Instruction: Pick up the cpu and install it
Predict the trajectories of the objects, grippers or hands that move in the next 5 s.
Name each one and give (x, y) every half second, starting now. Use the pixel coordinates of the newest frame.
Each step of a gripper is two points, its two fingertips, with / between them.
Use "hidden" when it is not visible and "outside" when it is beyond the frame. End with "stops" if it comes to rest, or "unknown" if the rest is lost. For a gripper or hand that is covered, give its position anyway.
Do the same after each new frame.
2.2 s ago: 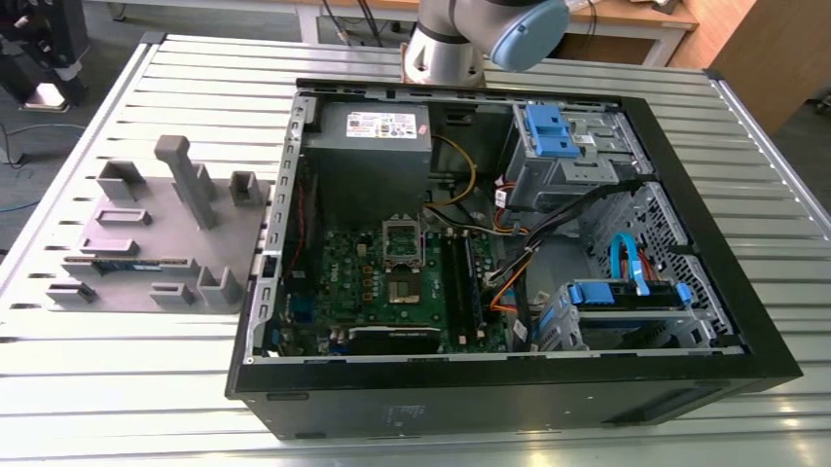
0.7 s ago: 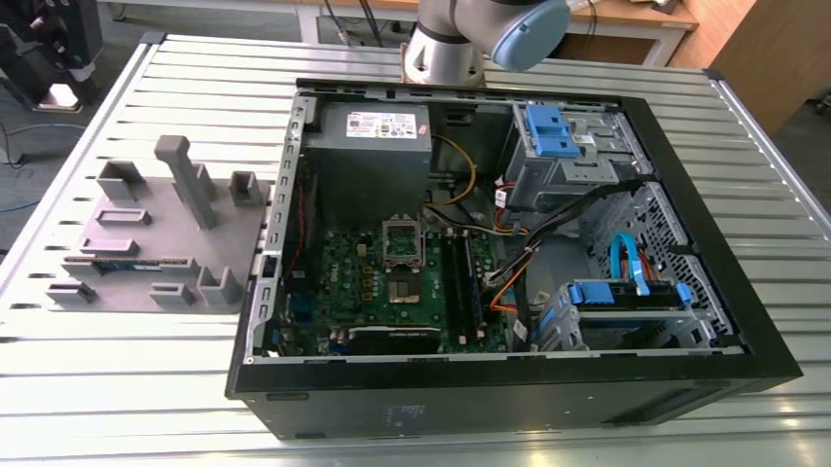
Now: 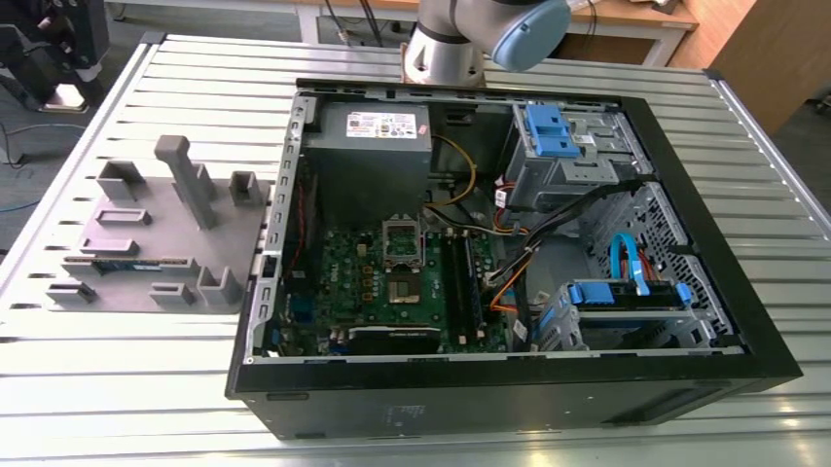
square silver CPU chip: (65, 96) (70, 97) (73, 97) (77, 97) (80, 97) (84, 97) (88, 98) (92, 98) (96, 98) (100, 98) (104, 99)
gripper: (102, 112)/(61, 111) (106, 112)/(65, 112) (110, 112)/(68, 112) (113, 112)/(72, 112) (117, 112)/(76, 112) (121, 112)/(79, 112) (124, 112)/(83, 112) (128, 112)/(87, 112) (132, 112)/(90, 112) (135, 112)/(94, 112) (139, 112)/(98, 112)

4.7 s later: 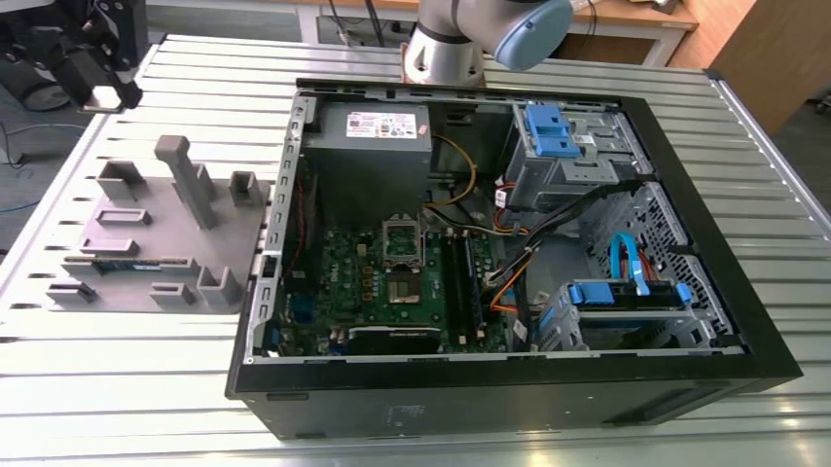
square silver CPU chip: (101, 99) (106, 99) (111, 99) (116, 99) (121, 99) (128, 99) (136, 100) (145, 100) (154, 101) (162, 101) (171, 102)
gripper: (137, 112)/(96, 112) (141, 112)/(100, 112) (145, 112)/(104, 112) (149, 113)/(108, 112) (154, 113)/(113, 112) (161, 113)/(120, 112) (169, 113)/(128, 112) (177, 113)/(136, 112) (186, 113)/(145, 113) (194, 113)/(153, 113) (202, 113)/(161, 113)

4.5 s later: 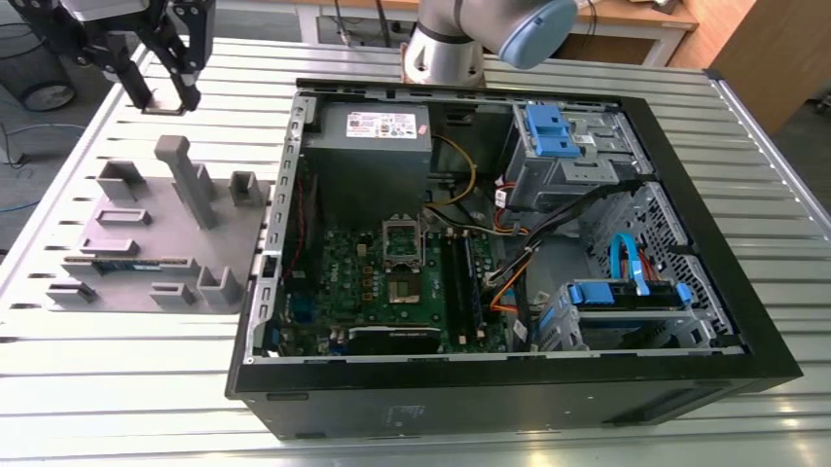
square silver CPU chip: (162, 101) (171, 102) (179, 102) (188, 102) (196, 102) (204, 102) (211, 102) (220, 102) (228, 103) (236, 104) (245, 104)
gripper: (194, 113)/(153, 113) (202, 113)/(161, 113) (210, 113)/(169, 113) (217, 113)/(177, 113) (224, 113)/(184, 113) (232, 113)/(191, 113) (240, 113)/(200, 113) (248, 114)/(207, 113) (255, 114)/(215, 113) (263, 114)/(223, 113) (272, 114)/(232, 114)

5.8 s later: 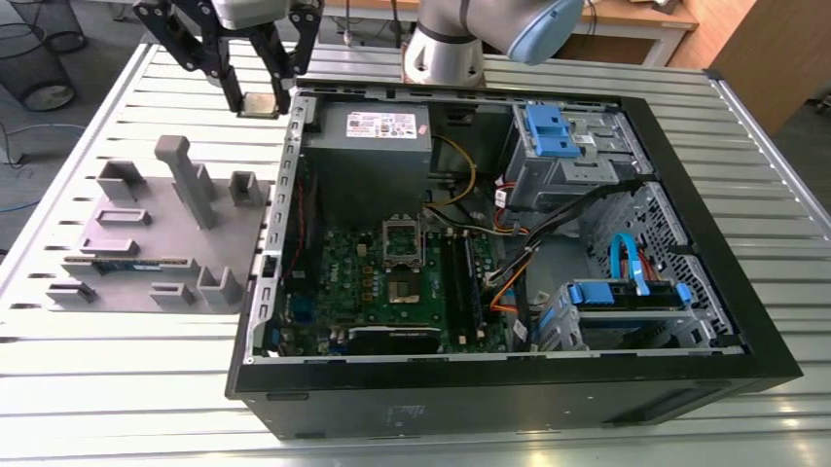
square silver CPU chip: (258, 104) (266, 105) (273, 105) (279, 105) (283, 105) (285, 105) (288, 105) stops
gripper: (284, 114)/(244, 114) (291, 114)/(252, 114) (299, 114)/(259, 114) (305, 114)/(265, 114) (310, 115)/(270, 114) (311, 115)/(271, 114) (312, 115)/(273, 114) (314, 115)/(275, 114) stops

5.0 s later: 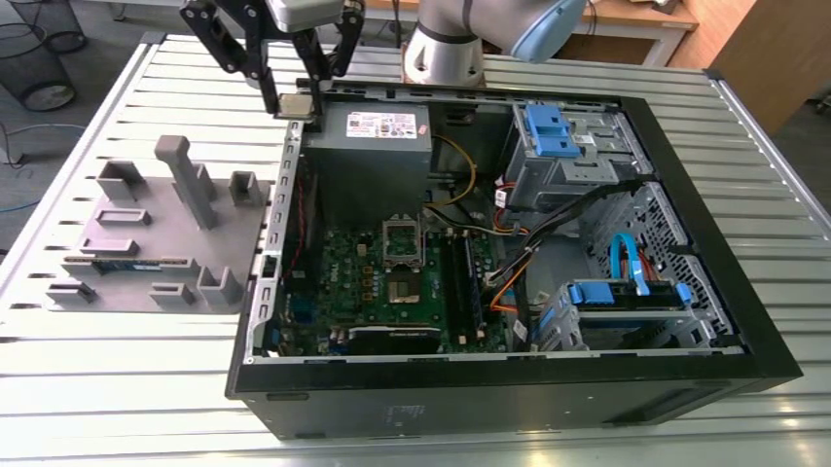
square silver CPU chip: (295, 105) (298, 105) (300, 106) (303, 106) (305, 106) (307, 106) (309, 106) (311, 106) (314, 106) stops
gripper: (319, 115)/(280, 114) (321, 115)/(282, 114) (323, 115)/(284, 114) (325, 115)/(286, 114) (327, 115)/(288, 114) (330, 115)/(290, 114) (332, 115)/(293, 115) (334, 115)/(295, 115) (337, 115)/(297, 115) stops

